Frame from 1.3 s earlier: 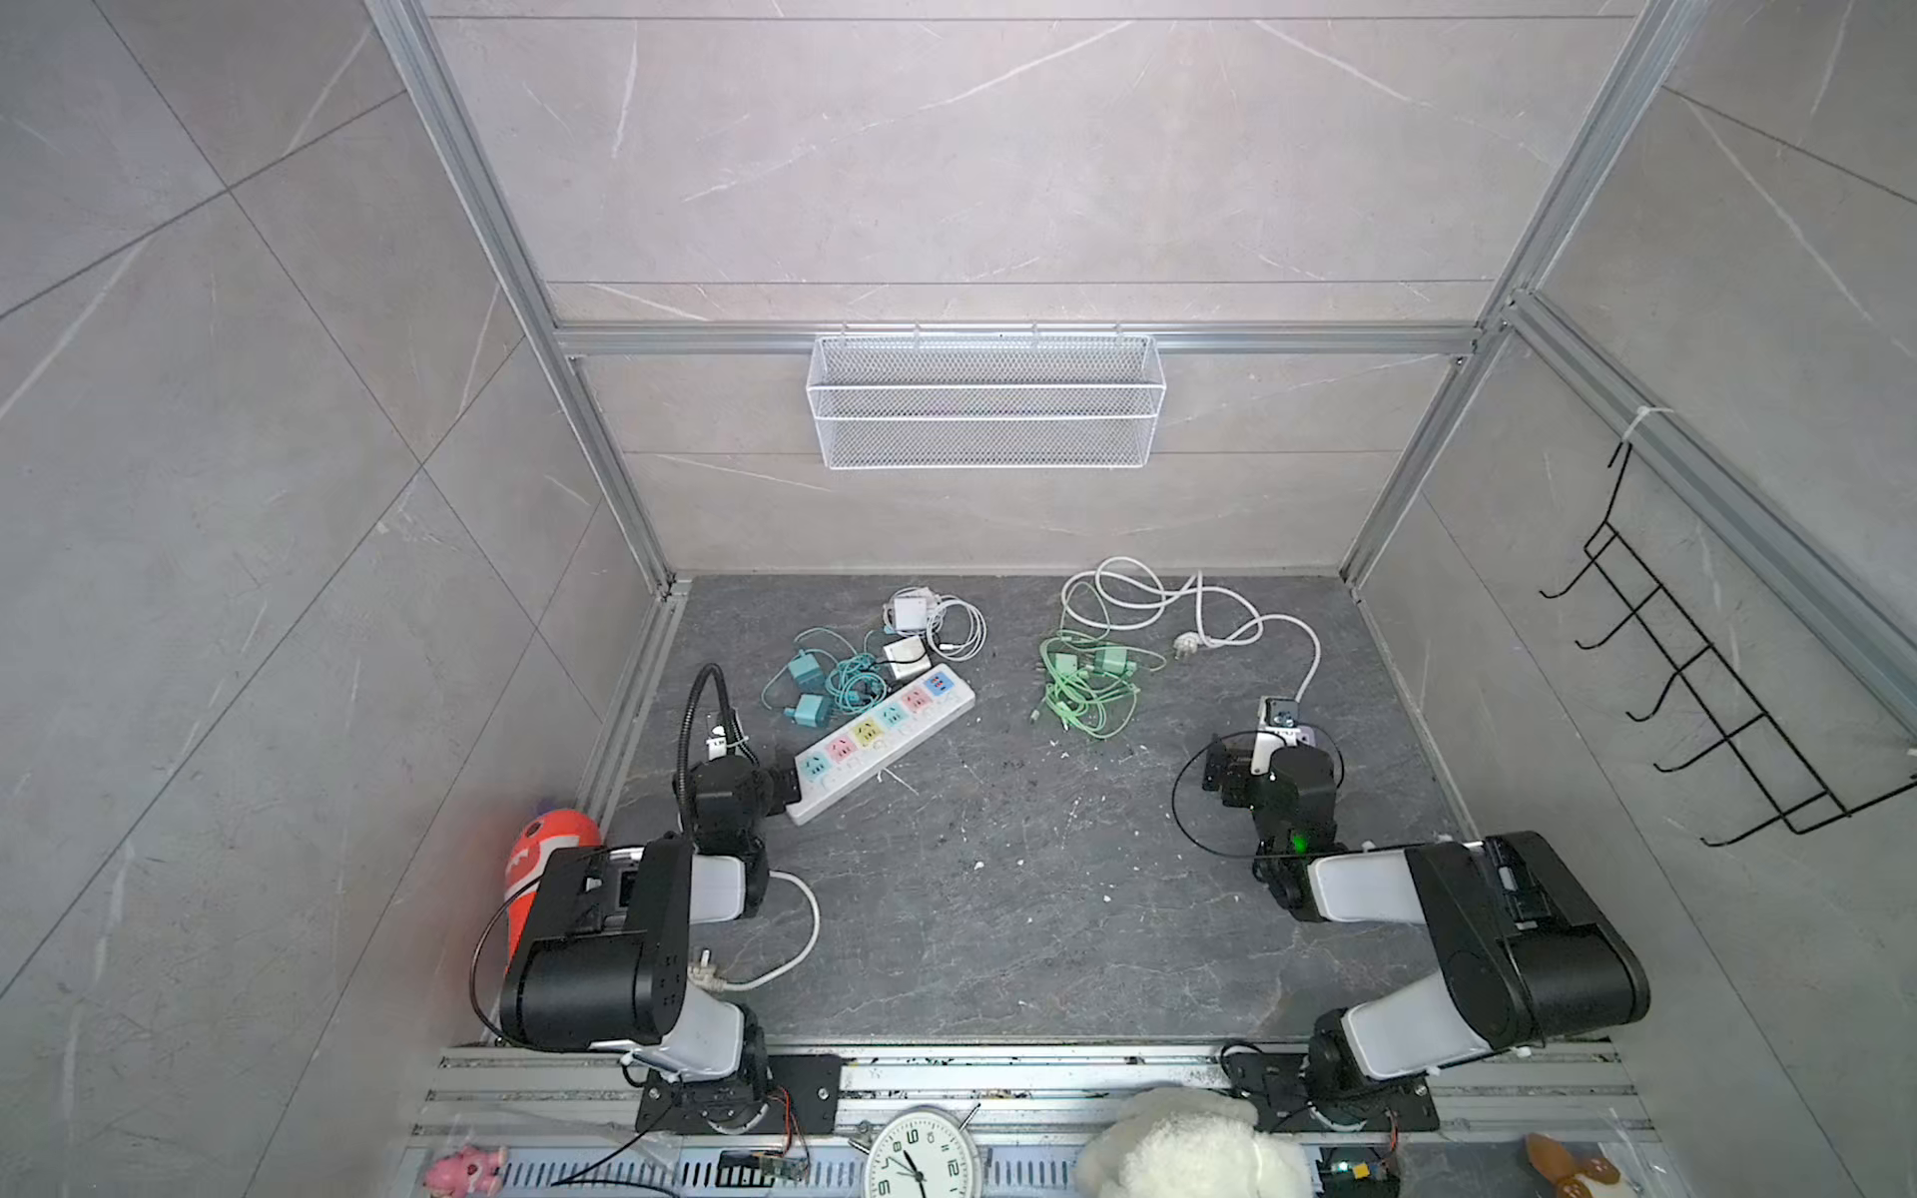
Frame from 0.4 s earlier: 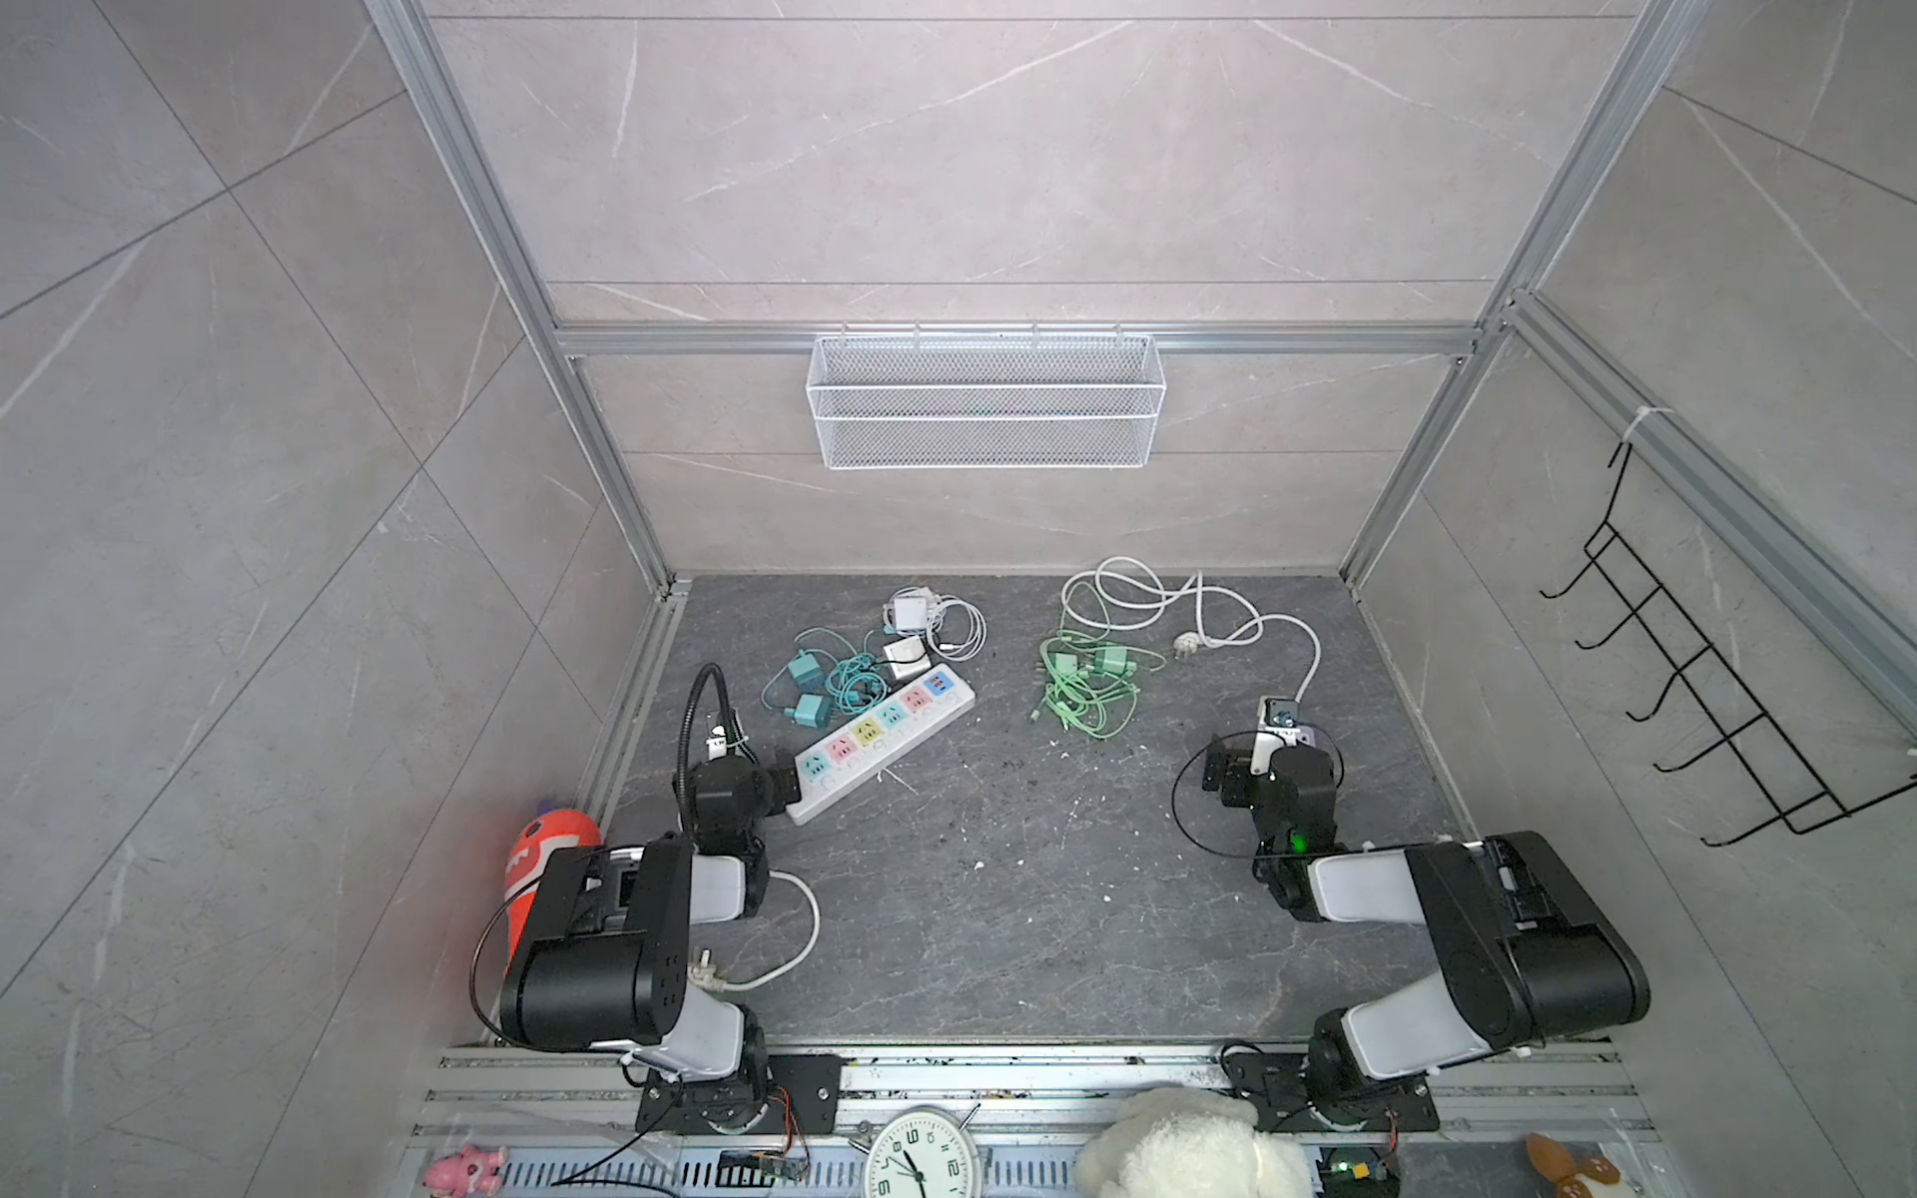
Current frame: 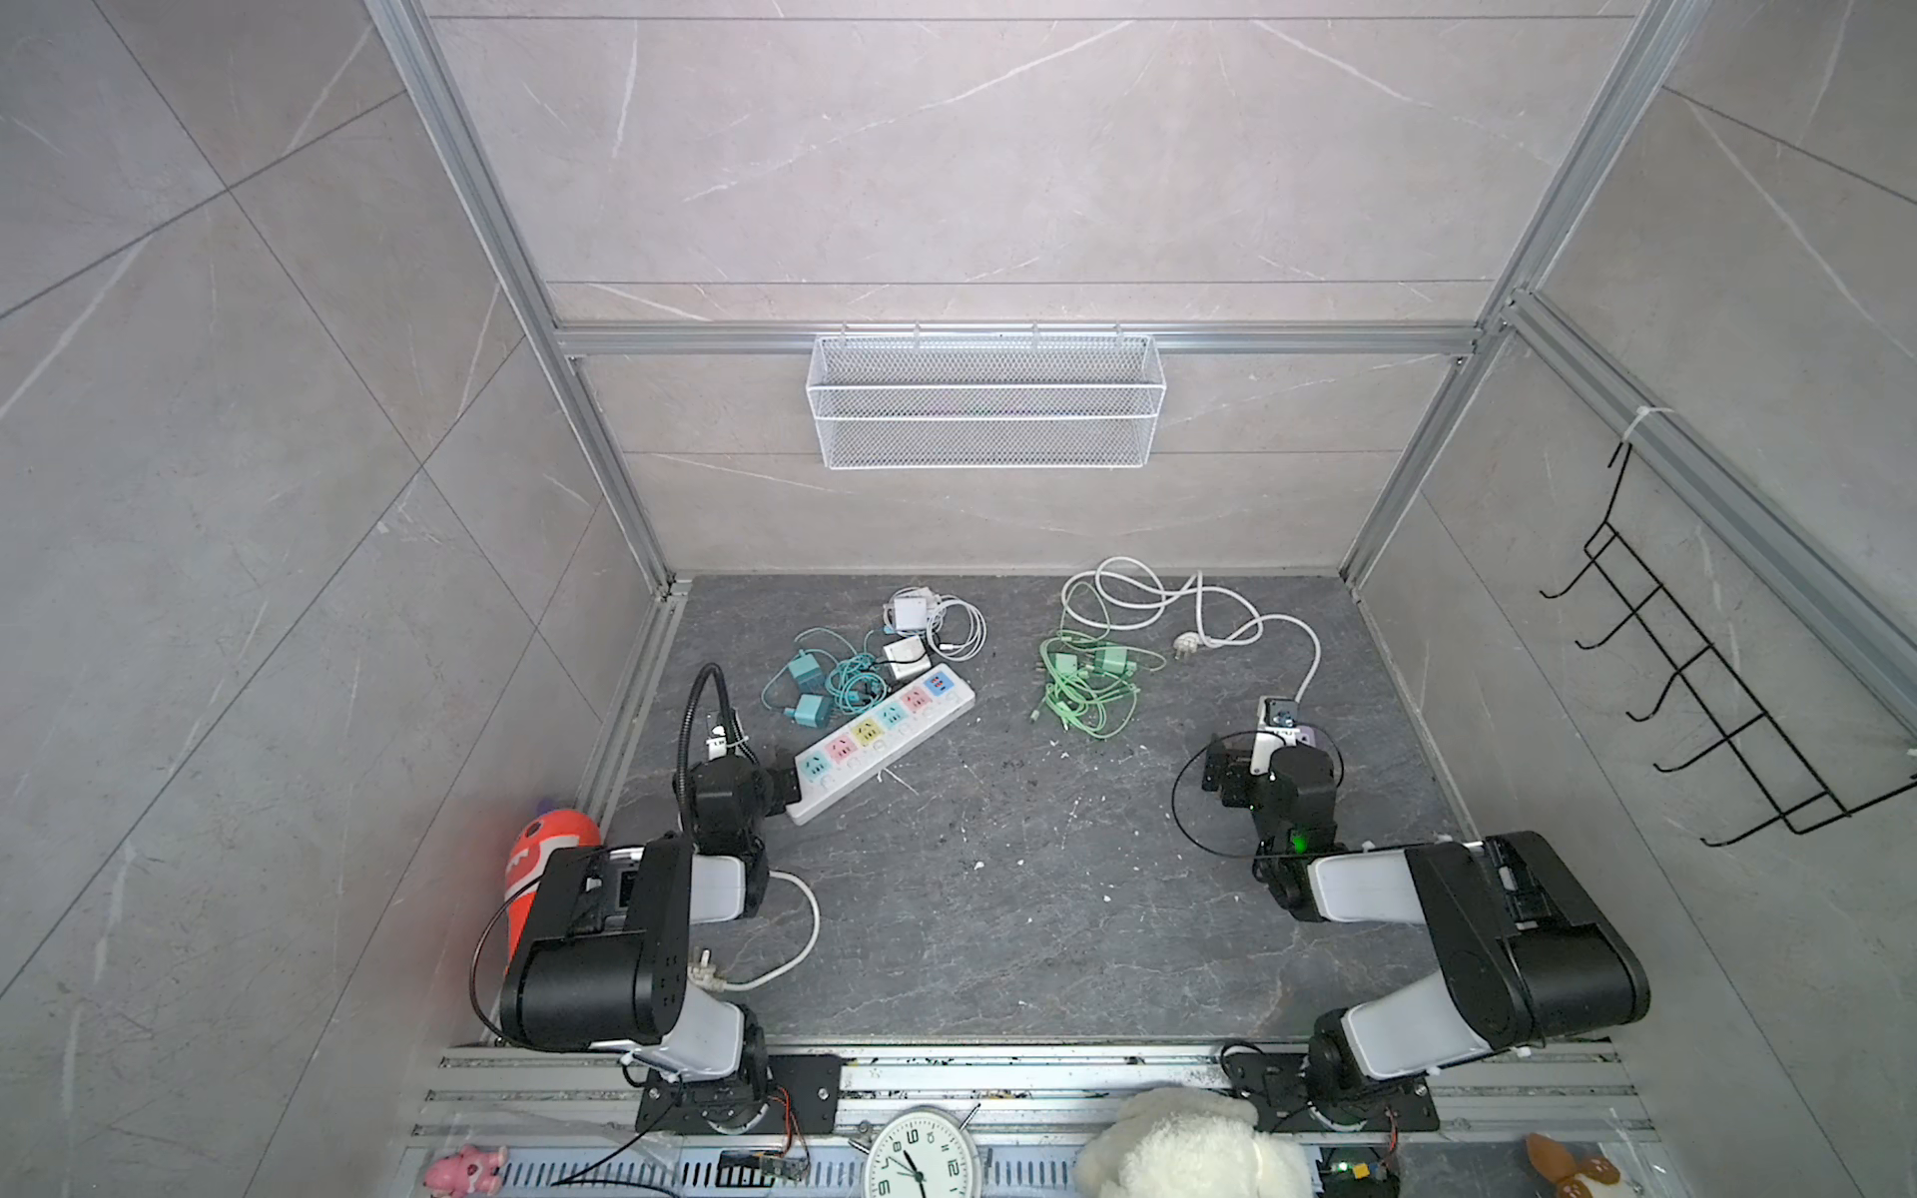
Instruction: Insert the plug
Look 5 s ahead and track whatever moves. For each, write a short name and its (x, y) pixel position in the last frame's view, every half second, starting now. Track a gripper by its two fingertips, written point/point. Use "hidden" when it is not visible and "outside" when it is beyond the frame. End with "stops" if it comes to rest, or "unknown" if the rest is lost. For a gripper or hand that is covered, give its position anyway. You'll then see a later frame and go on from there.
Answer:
white power strip with coloured sockets: (875, 746) (875, 746) (875, 746) (875, 746) (875, 746) (875, 746) (891, 754) (932, 775) (977, 809) (990, 830) (1000, 848)
robot's left gripper: (703, 766)/(775, 751) (705, 754)/(780, 741) (699, 743)/(773, 709) (764, 805)/(830, 770) (785, 807)/(852, 776) (794, 755)/(859, 731) (822, 736)/(883, 714) (926, 747)/(986, 746) (982, 779)/(1033, 790) (1014, 804)/(1068, 830) (863, 710)/(930, 706)
robot's right gripper: (1214, 738)/(1287, 742) (1219, 732)/(1293, 737) (1250, 689)/(1327, 713) (1240, 745)/(1315, 773) (1226, 756)/(1300, 785) (1221, 755)/(1294, 783) (1211, 766)/(1283, 793) (1211, 766)/(1284, 792) (1203, 777)/(1274, 803) (1192, 774)/(1259, 804) (1175, 770)/(1243, 795)

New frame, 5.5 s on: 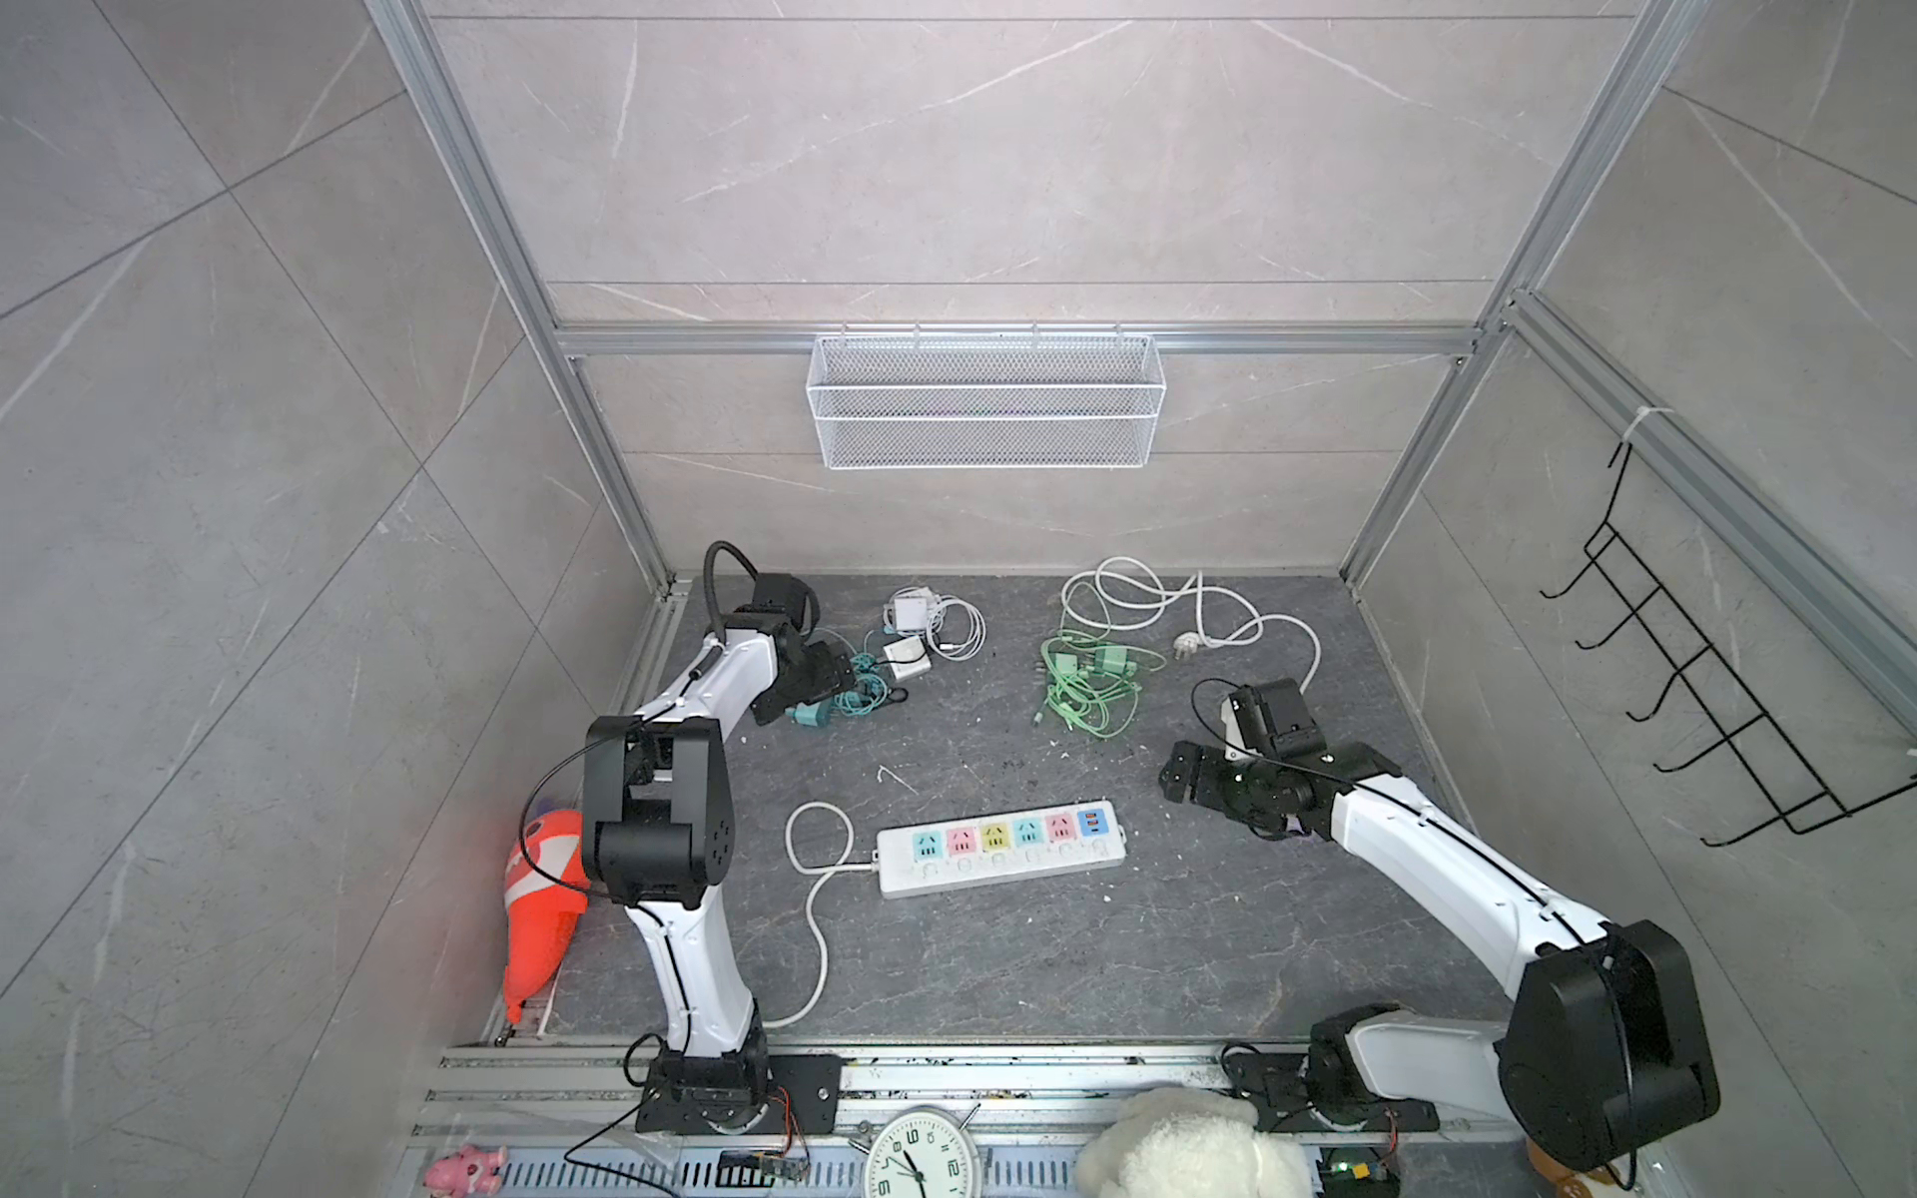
teal plug with cable: hidden hidden hidden hidden hidden hidden hidden hidden (881, 572) (943, 626) (1047, 713)
robot's left gripper: (789, 708)/(849, 684) (797, 714)/(848, 684) (797, 726)/(837, 692) (799, 734)/(835, 701) (794, 731)/(826, 697) (796, 728)/(816, 706) (763, 725)/(788, 706) (698, 651)/(730, 632) (781, 574)/(816, 567) (997, 641)/(1024, 656) (1040, 711)/(1060, 737)
robot's right gripper: (1162, 779)/(1231, 801) (1162, 788)/(1231, 810) (1161, 792)/(1230, 813) (1157, 797)/(1226, 814) (1150, 805)/(1219, 817) (1145, 806)/(1212, 815) (1148, 799)/(1215, 808) (1145, 779)/(1211, 788) (1155, 772)/(1223, 783) (1172, 659)/(1229, 683) (1083, 689)/(1111, 696)

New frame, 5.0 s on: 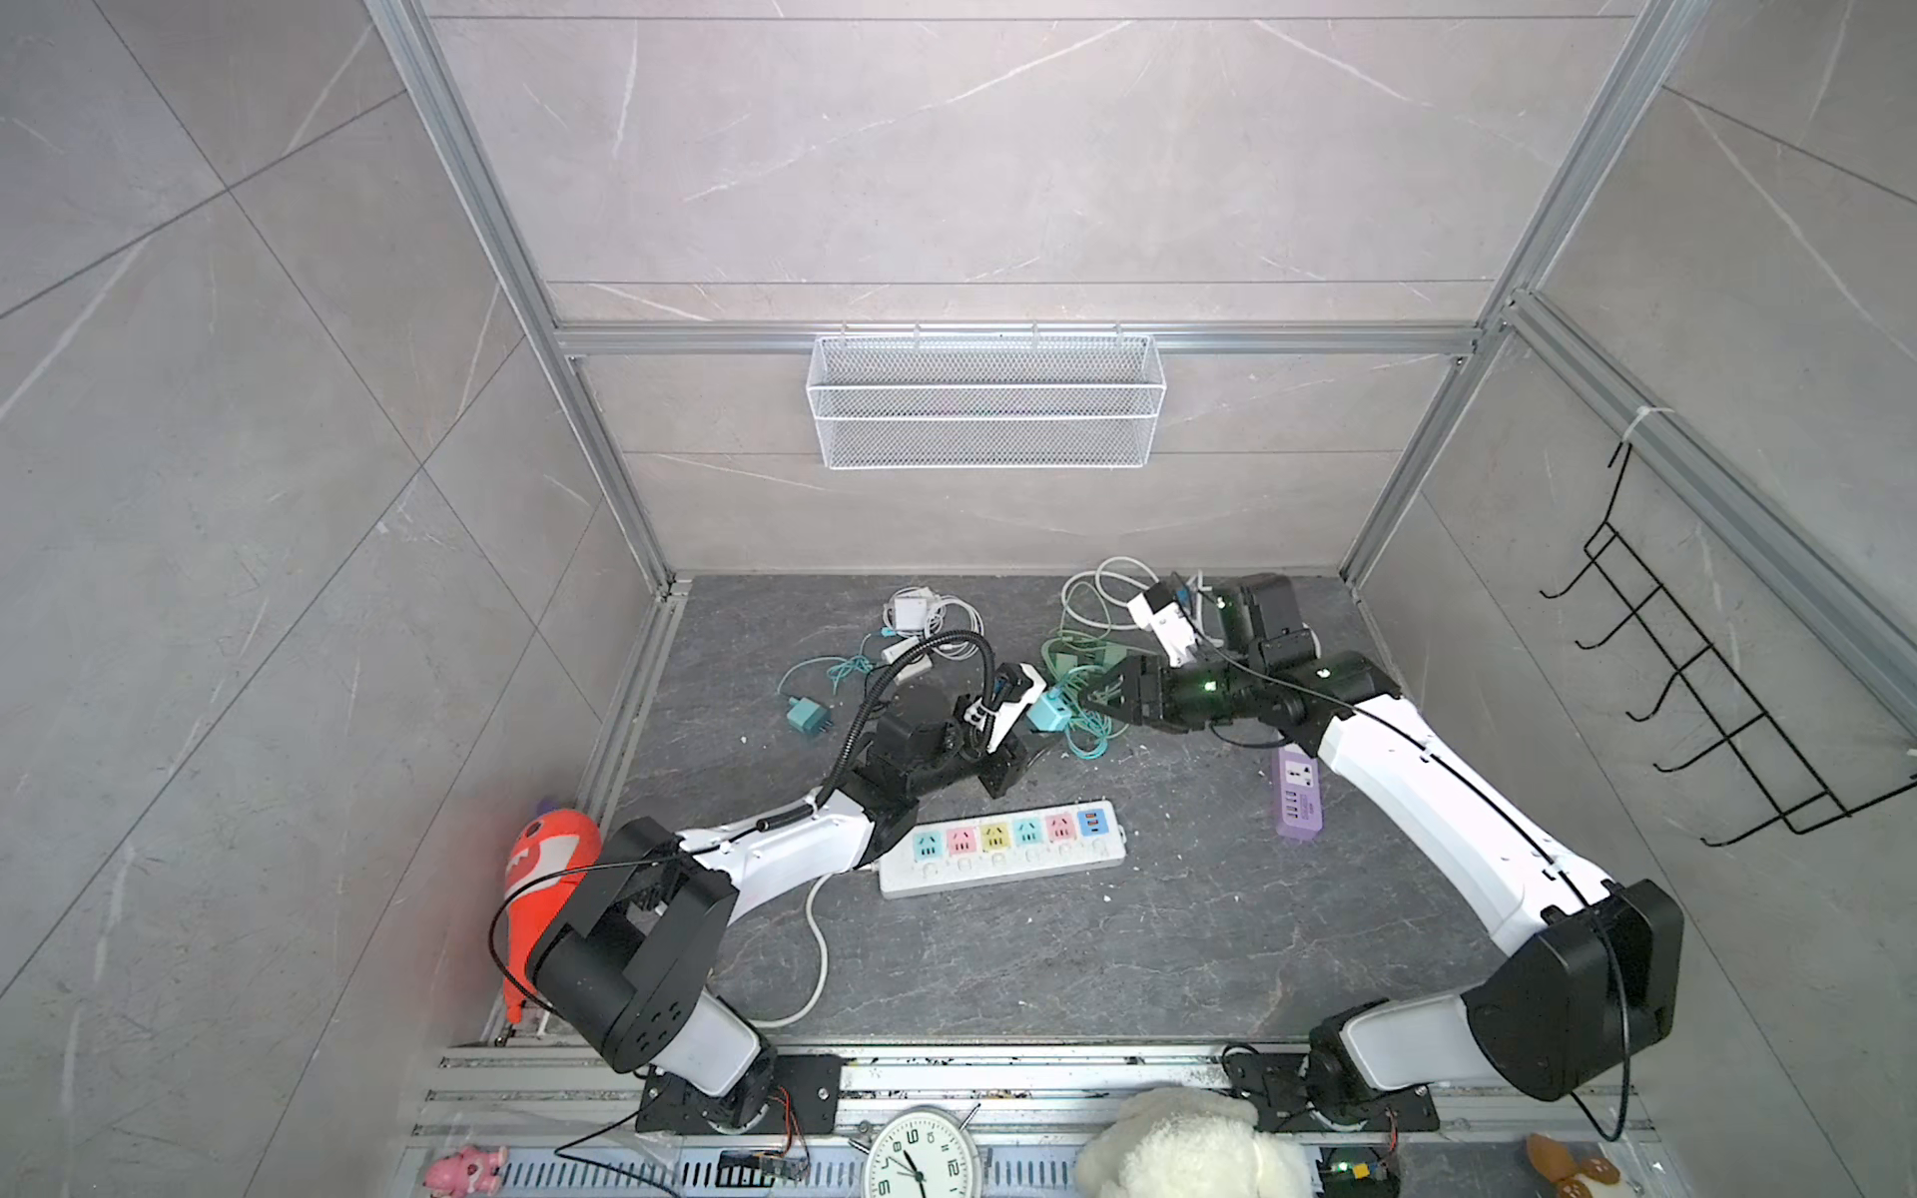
teal plug with cable: (1048, 713) (1042, 725) (1042, 728) (1044, 729) (1049, 731) (1018, 741) (958, 775) (938, 818) (928, 826) stops
robot's left gripper: (1041, 710)/(1060, 736) (1039, 723)/(1057, 750) (1039, 729)/(1057, 755) (1039, 731)/(1056, 757) (1029, 719)/(1060, 761) (939, 683)/(1006, 728) (766, 768)/(853, 762) (755, 849)/(837, 822) (747, 862)/(827, 832) (745, 862)/(824, 832) (730, 870)/(811, 838)
robot's right gripper: (1080, 698)/(1107, 705) (1063, 736)/(1089, 739) (1032, 722)/(1061, 722) (1035, 738)/(1059, 736) (1046, 746)/(1062, 745) (1042, 711)/(1059, 709) (956, 781)/(968, 768) (944, 826)/(950, 808) (928, 836)/(930, 816) stops

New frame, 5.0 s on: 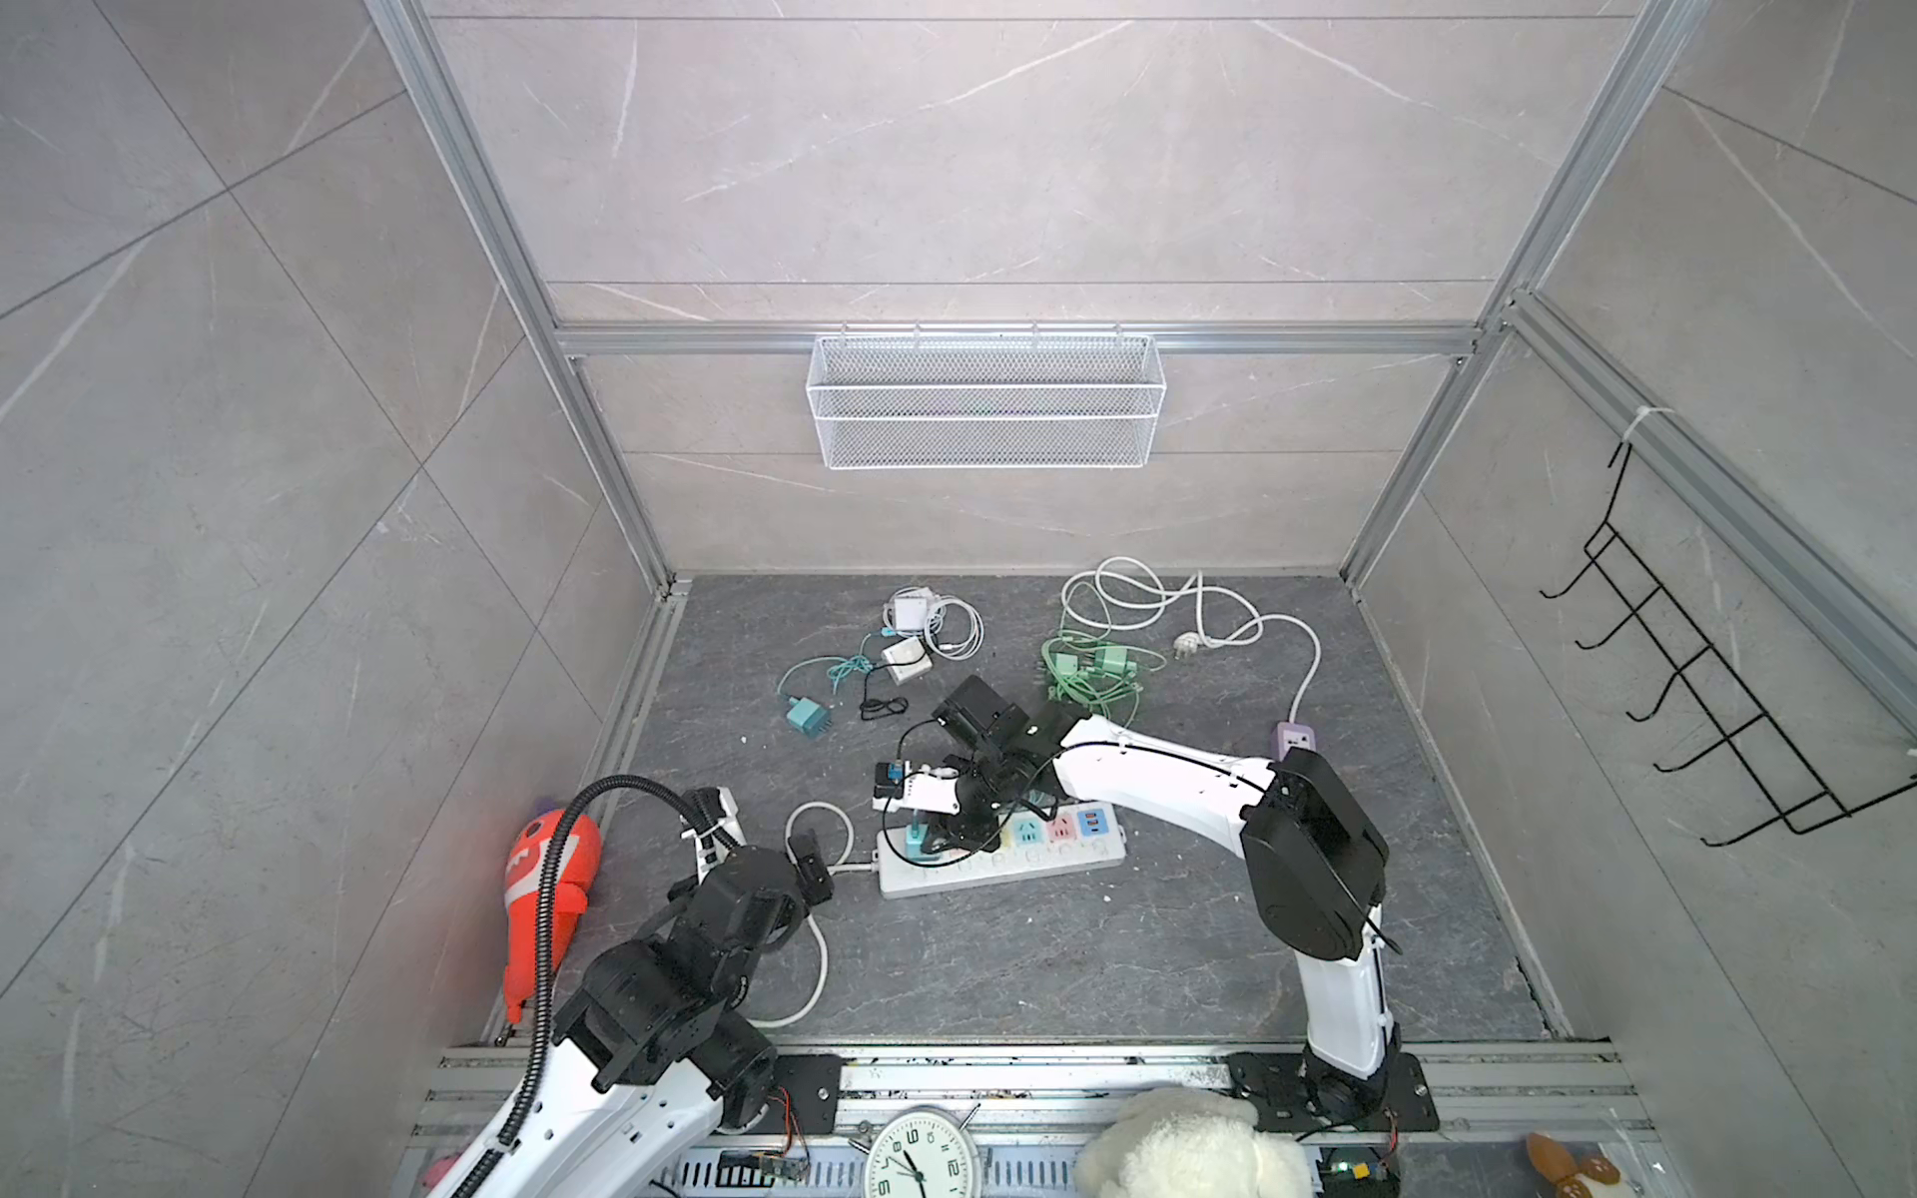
robot's left gripper: (730, 870)/(811, 838) (728, 872)/(809, 839) (728, 876)/(809, 842) (728, 876)/(808, 842) (728, 876)/(808, 841) (725, 866)/(805, 832) (723, 855)/(806, 820) (720, 857)/(800, 818) (740, 805)/(807, 763) (793, 745)/(837, 710) (795, 750)/(831, 715)
robot's right gripper: (926, 849)/(926, 830) (933, 841)/(933, 822) (935, 846)/(934, 827) (930, 844)/(929, 825) (932, 847)/(931, 828) (933, 852)/(931, 834) (944, 873)/(943, 842) (949, 881)/(949, 844) (978, 886)/(980, 845) (1023, 841)/(1041, 805) (1030, 851)/(1050, 818)

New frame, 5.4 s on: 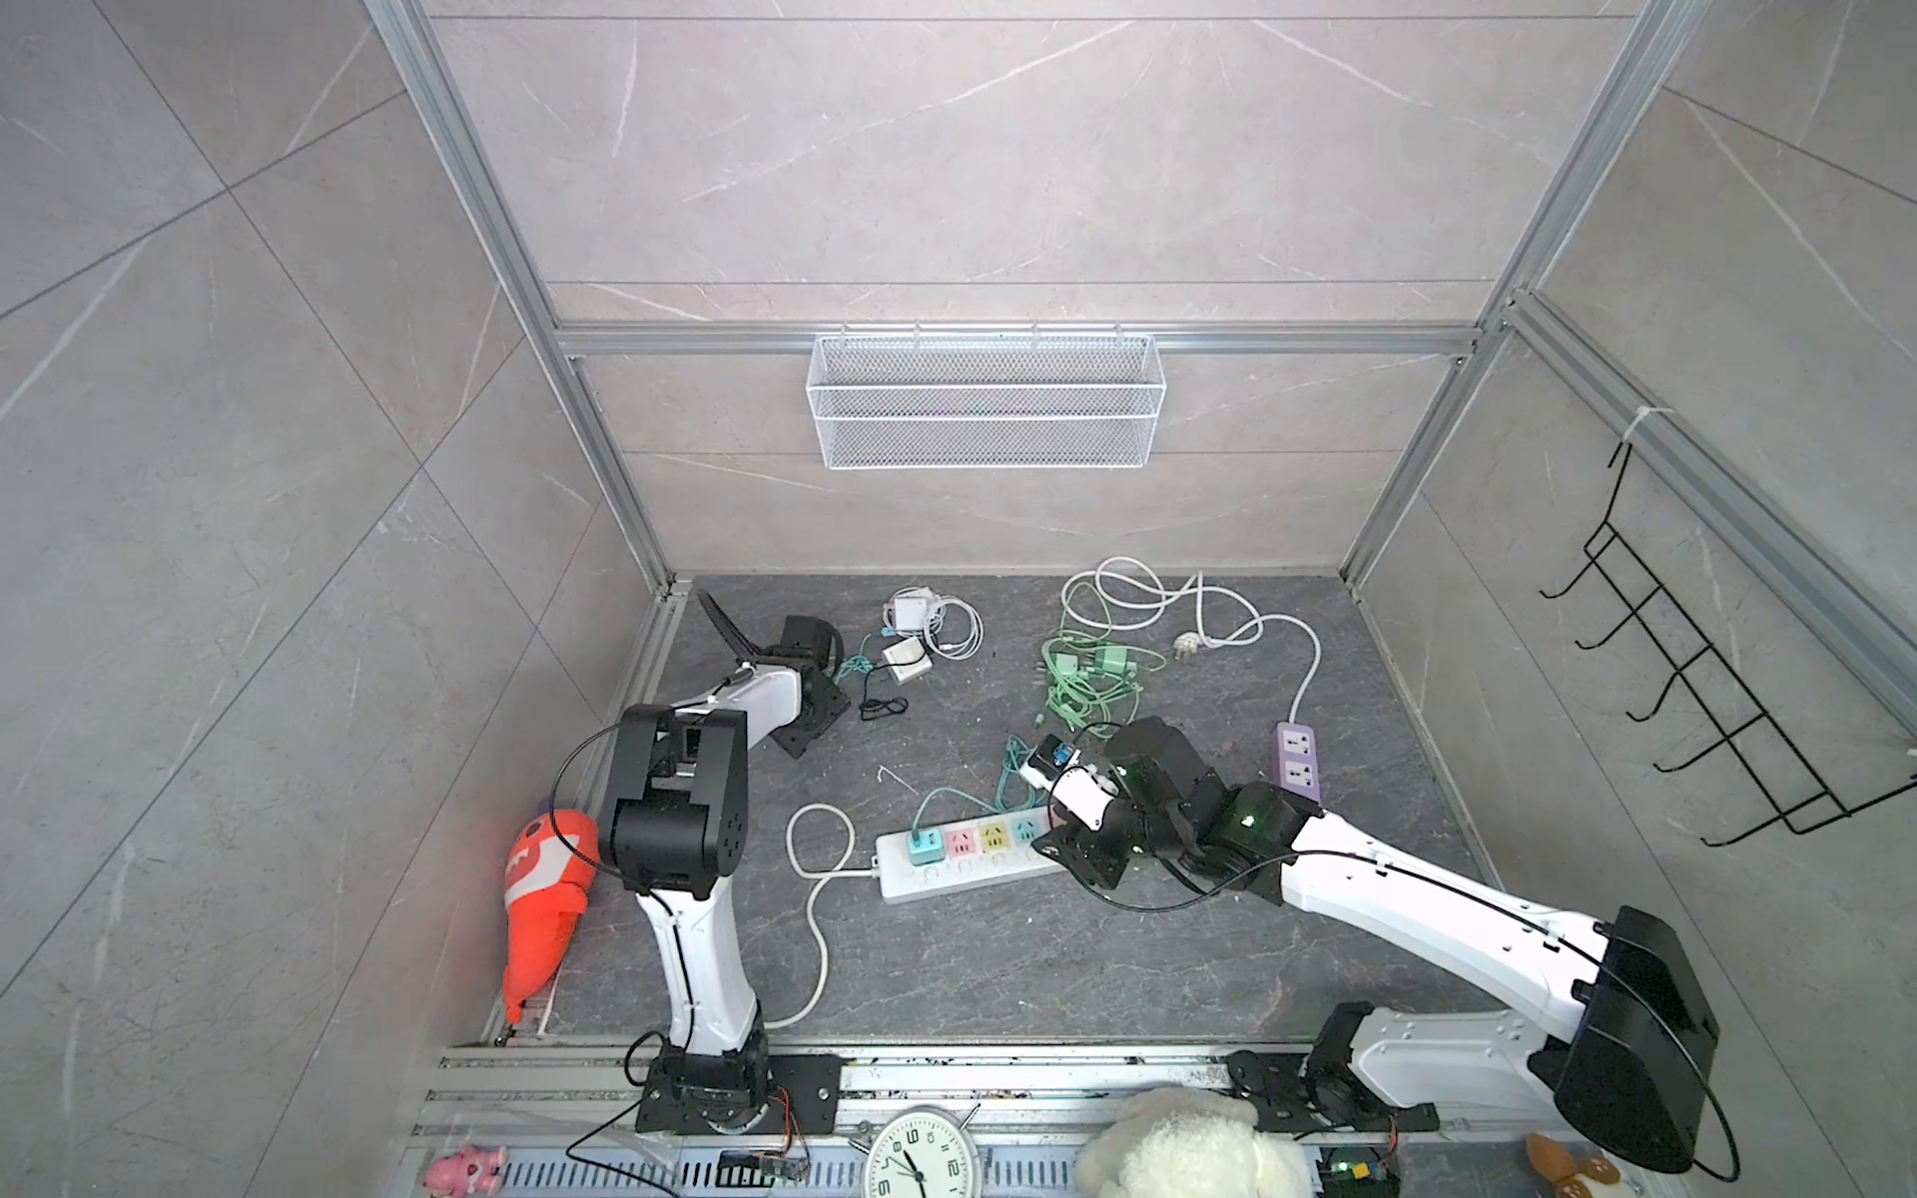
teal plug with cable: hidden hidden (824, 632) (906, 644) (1009, 659) (1033, 680) (1038, 681) (1041, 683) (1052, 679) (1066, 674) hidden
robot's left gripper: (796, 740)/(825, 710) (805, 728)/(826, 710) (810, 651)/(838, 646) (891, 630)/(920, 640) (1001, 662)/(1022, 681) (1030, 679)/(1049, 701) (1034, 682)/(1053, 705) (1038, 683)/(1056, 707) (1035, 682)/(1062, 716) (980, 667)/(1036, 723) (877, 705)/(952, 731)
robot's right gripper: (1034, 847)/(1054, 814) (1038, 842)/(1060, 810) (1103, 775)/(1136, 761) (1090, 728)/(1123, 722) (1082, 688)/(1107, 689) (1046, 674)/(1066, 675) (1040, 678)/(1066, 677) (1028, 682)/(1052, 680) (1032, 690)/(1045, 688) (1094, 670)/(1111, 668) (1074, 773)/(1090, 765)

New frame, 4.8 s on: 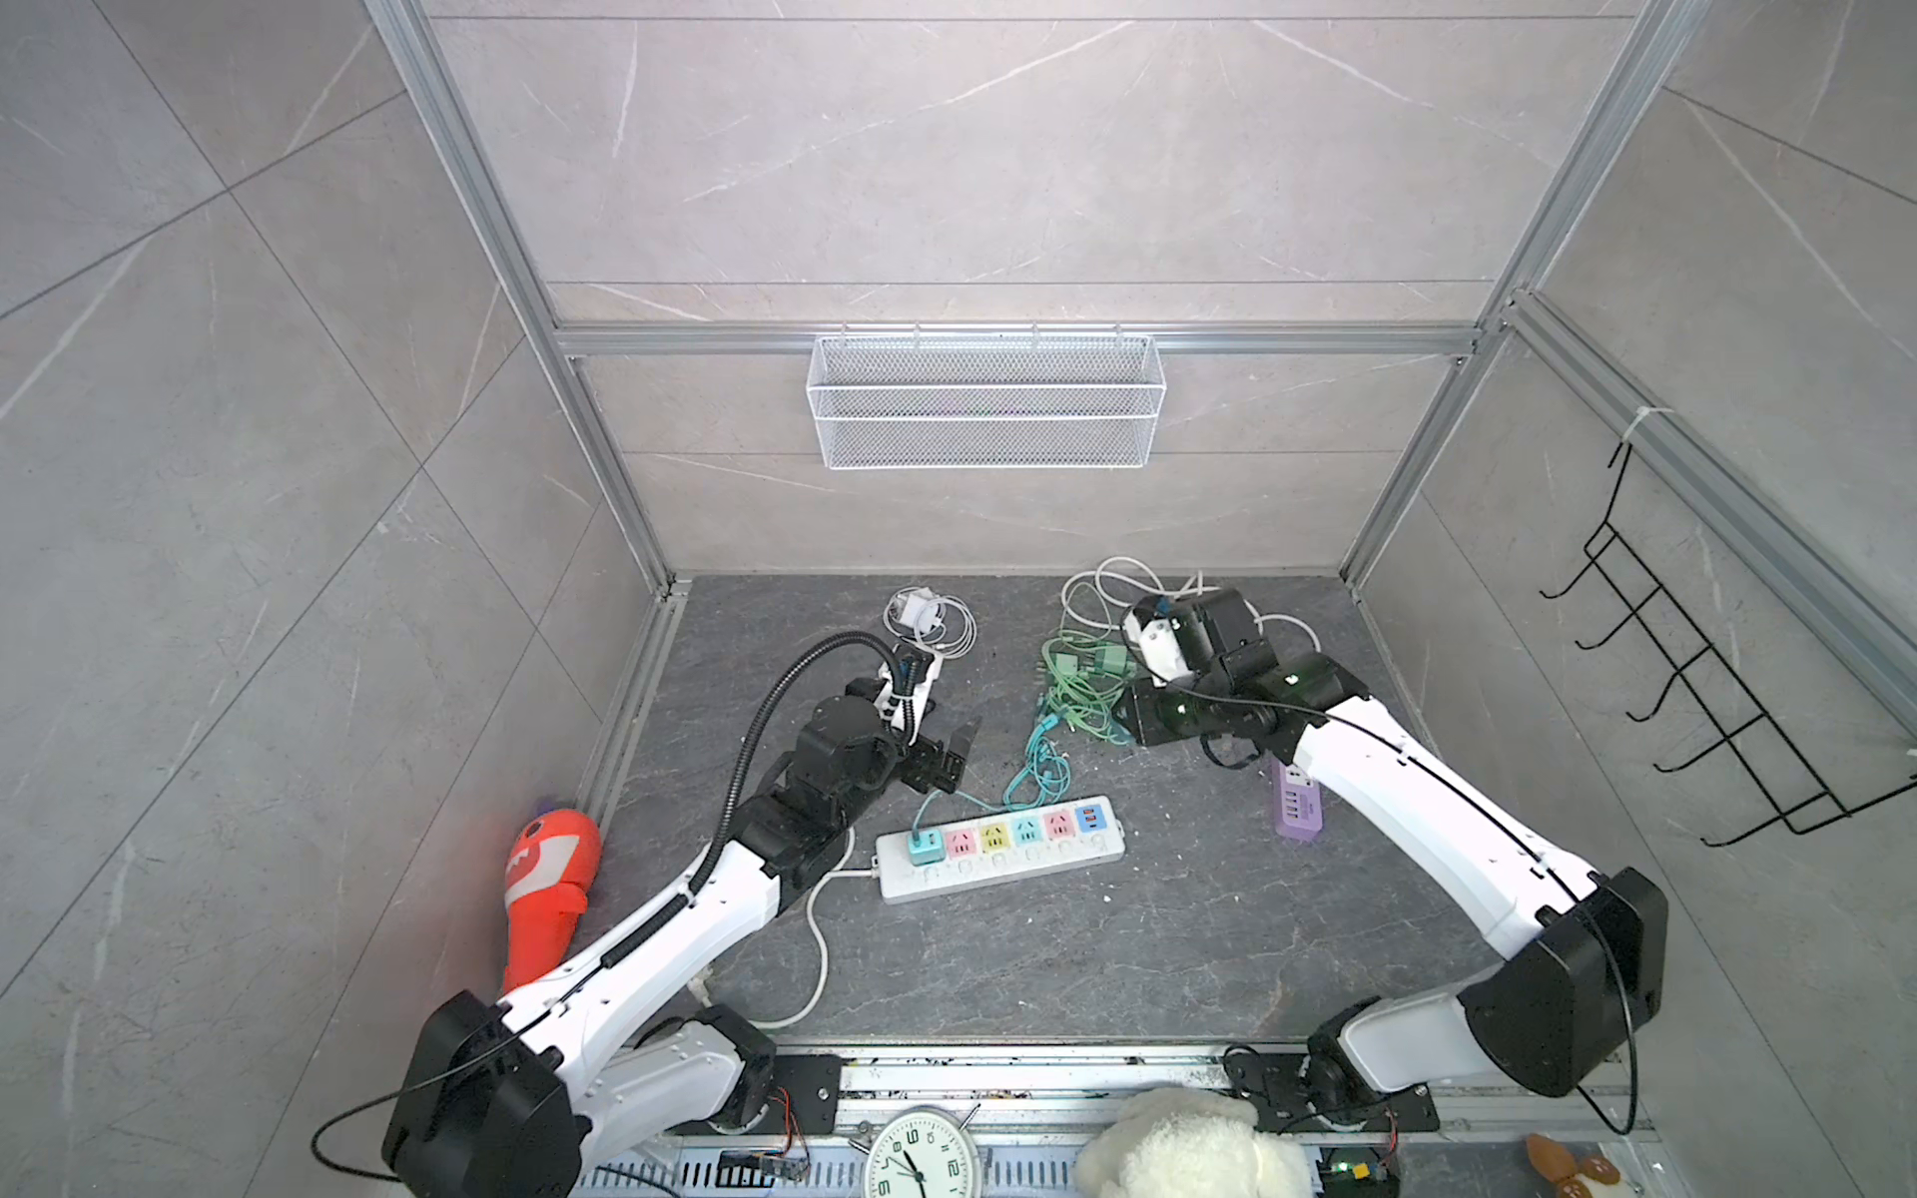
teal plug with cable: (926, 845) (926, 845) (926, 845) (926, 845) (927, 828) (931, 788) stops
teal plug with cable: hidden (1030, 821) (979, 833) (974, 831) (968, 820) (962, 797) (958, 788) (958, 797) stops
robot's left gripper: (908, 684)/(979, 721) (850, 744)/(928, 761) (789, 877)/(857, 855) (790, 963)/(842, 934) (802, 902)/(850, 872) (824, 814)/(869, 791) (826, 824)/(876, 799) (820, 834)/(873, 808) (812, 835)/(870, 806) (792, 800)/(861, 768) (773, 777)/(842, 745)
robot's right gripper: (1116, 713)/(1134, 709) (1023, 825)/(1037, 814) (974, 844)/(982, 828) (961, 843)/(968, 826) (965, 834)/(972, 817) (948, 812)/(954, 796) (947, 798)/(953, 782) (946, 807)/(952, 791) stops

